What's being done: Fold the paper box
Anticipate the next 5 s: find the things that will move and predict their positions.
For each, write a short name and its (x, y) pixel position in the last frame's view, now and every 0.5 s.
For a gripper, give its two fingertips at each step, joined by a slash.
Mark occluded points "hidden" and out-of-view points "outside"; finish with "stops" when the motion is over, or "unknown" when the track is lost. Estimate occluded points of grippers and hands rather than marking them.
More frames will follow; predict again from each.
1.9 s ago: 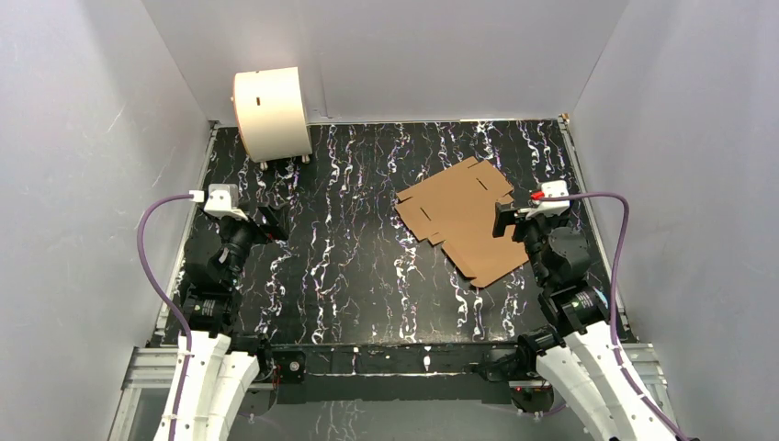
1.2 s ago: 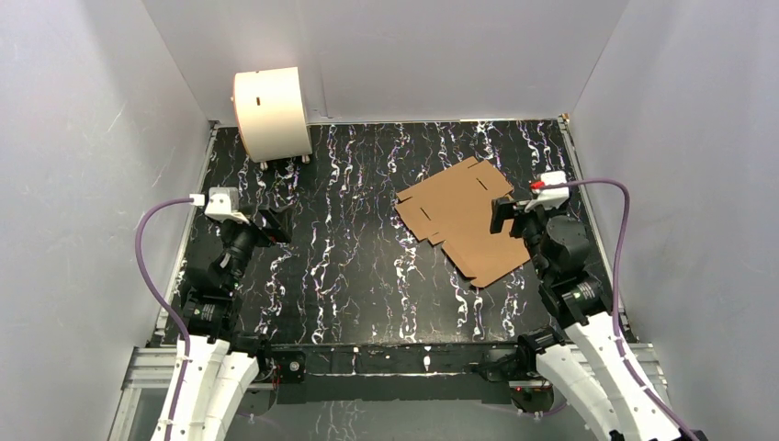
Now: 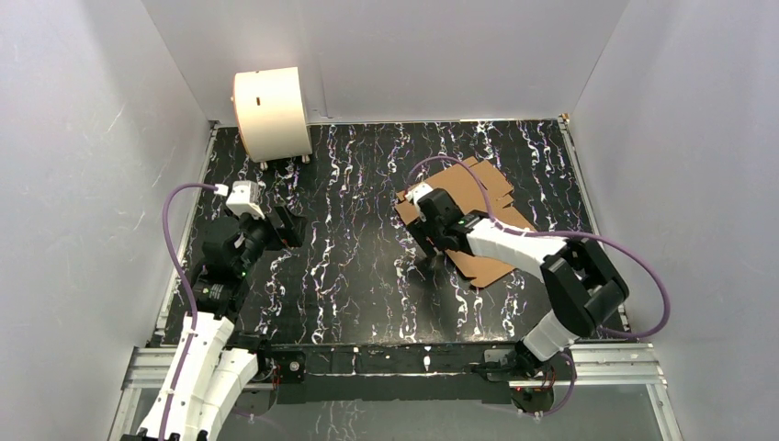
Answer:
flat brown cardboard box blank: (469, 220) (469, 220) (469, 220) (450, 226) (435, 230) (435, 230) (427, 232) (416, 235) (406, 237) stops
robot's left gripper: (274, 217)/(308, 217) (276, 218)/(310, 218) (282, 224)/(315, 223) (284, 226)/(316, 224) (287, 230)/(318, 226) (306, 244)/(333, 230) (323, 244)/(348, 228) (322, 243)/(347, 227) (316, 227)/(342, 212) (324, 204)/(347, 188) (332, 203)/(353, 189)
robot's right gripper: (431, 245)/(454, 228) (427, 246)/(446, 228) (441, 210)/(470, 201) (434, 220)/(462, 212) (378, 240)/(405, 228) (456, 199)/(485, 199) (473, 211)/(499, 218) (447, 235)/(472, 239) (439, 240)/(467, 240) (431, 207)/(456, 208) (413, 213)/(434, 212)

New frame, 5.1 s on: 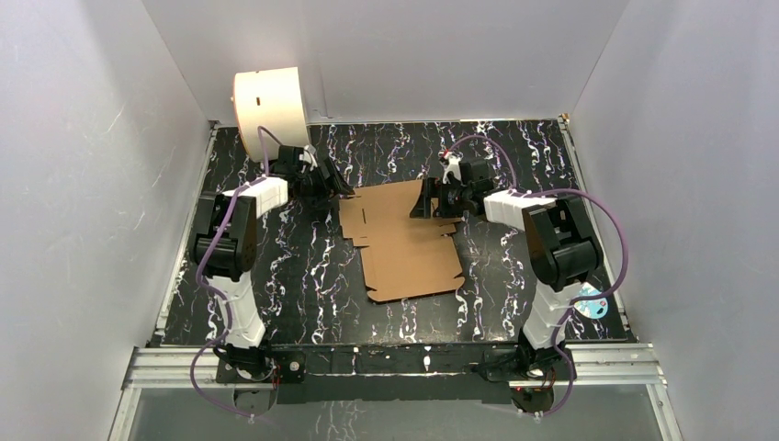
flat brown cardboard box blank: (403, 239) (396, 257) stops
robot's left gripper: (334, 207)/(354, 193) (331, 238)/(352, 224) (327, 216)/(348, 204) (332, 215)/(343, 208) (339, 214)/(342, 212) (342, 209)/(345, 208) (342, 214)/(347, 213) (334, 204)/(352, 201) (354, 197)/(372, 193) (363, 211)/(379, 207) (365, 211)/(380, 208)
robot's right gripper: (411, 215)/(432, 214) (403, 245)/(425, 241) (403, 215)/(426, 210) (401, 223)/(423, 219) (399, 222)/(421, 218) (396, 221)/(419, 217) (395, 221)/(419, 216) (403, 222)/(428, 217) (433, 186)/(455, 189) (426, 191)/(443, 196) (422, 189)/(438, 194)

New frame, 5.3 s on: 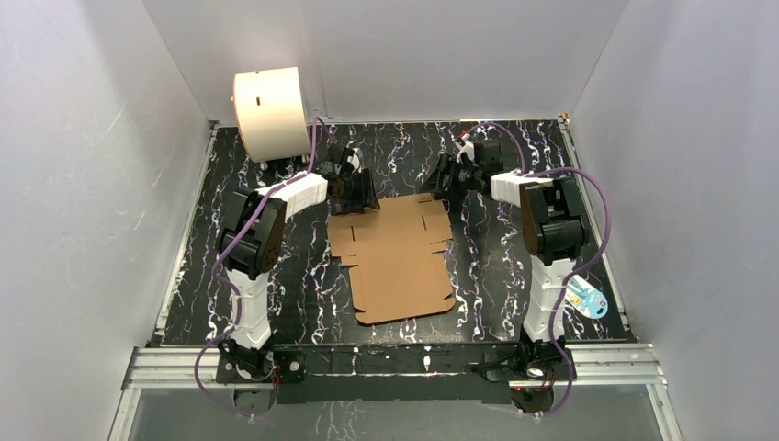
robot's right gripper: (420, 189)/(435, 194) (413, 193)/(426, 197) (421, 190)/(440, 192) (414, 193)/(431, 194) (412, 190)/(429, 191) (393, 198)/(412, 196) (425, 182)/(440, 182) (427, 187)/(437, 190) (425, 192)/(433, 194) (425, 196)/(427, 196) (417, 194)/(417, 194)

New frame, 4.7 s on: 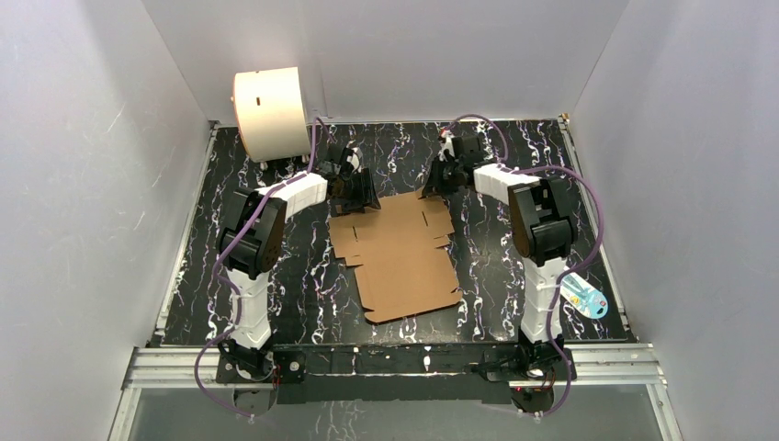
robot's left gripper: (365, 211)/(380, 208) (366, 211)/(380, 208) (356, 210)/(378, 205) (330, 235)/(351, 225) (327, 245)/(342, 237) (332, 244)/(340, 239) (336, 235)/(339, 233) (337, 232)/(339, 232) (344, 225)/(349, 225) (351, 223)/(357, 224) (357, 226)/(363, 226)
robot's right gripper: (423, 193)/(424, 193) (417, 195)/(419, 195) (417, 194)/(429, 191) (403, 221)/(419, 216) (390, 225)/(404, 222) (389, 232)/(403, 229) (387, 234)/(402, 230) stops

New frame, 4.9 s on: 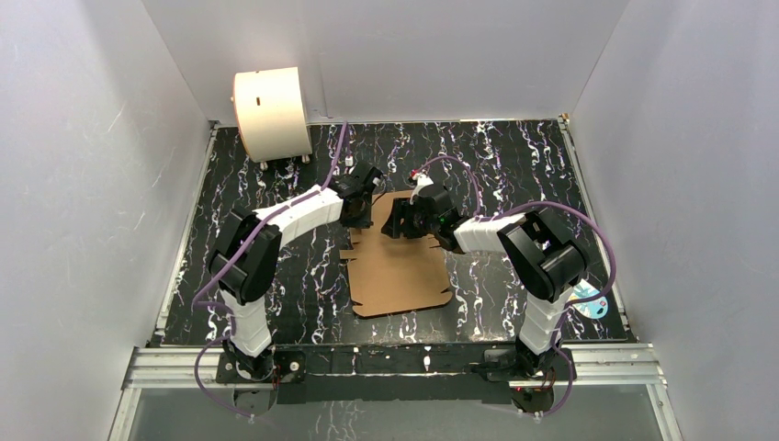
robot's left gripper: (356, 226)/(362, 226) (355, 222)/(365, 222) (368, 211)/(384, 210) (378, 225)/(394, 223) (378, 229)/(394, 226) (378, 229)/(393, 226) (378, 229)/(393, 226) (378, 229)/(393, 225) (380, 227)/(394, 224) (380, 227)/(394, 223) (371, 222)/(389, 217)
robot's right gripper: (382, 230)/(399, 228) (386, 233)/(404, 230) (439, 211)/(457, 212) (447, 223)/(460, 228) (445, 225)/(452, 228) (449, 224)/(449, 224) (445, 222)/(445, 222) (438, 221)/(438, 221) (426, 223)/(427, 222) (422, 226)/(426, 224) (412, 216)/(423, 211)

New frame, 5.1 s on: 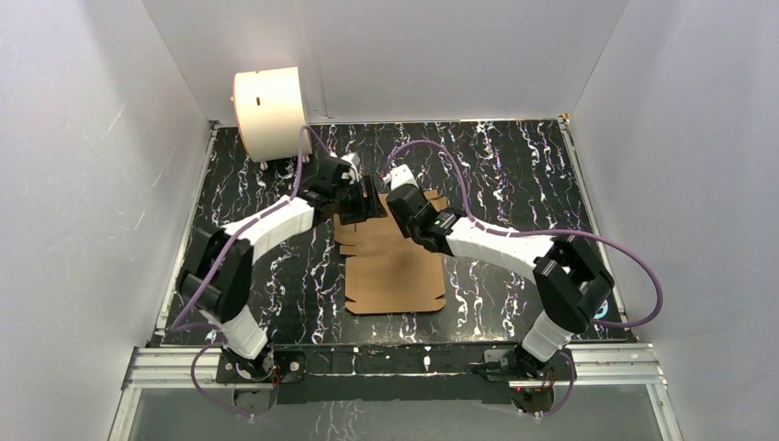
robot's left gripper: (366, 219)/(386, 214) (331, 253)/(354, 243) (334, 253)/(354, 241) (341, 251)/(358, 241) (349, 250)/(359, 245) (355, 246)/(361, 245) (349, 246)/(358, 245) (352, 234)/(375, 232) (364, 241)/(389, 238) stops
robot's right gripper: (408, 221)/(420, 215) (398, 239)/(414, 232) (398, 244)/(417, 237) (394, 245)/(414, 238) (393, 244)/(413, 237) (393, 243)/(413, 237) (393, 244)/(414, 237) (430, 229)/(451, 227) (445, 237)/(457, 242) (440, 239)/(448, 244) (436, 242)/(442, 245)

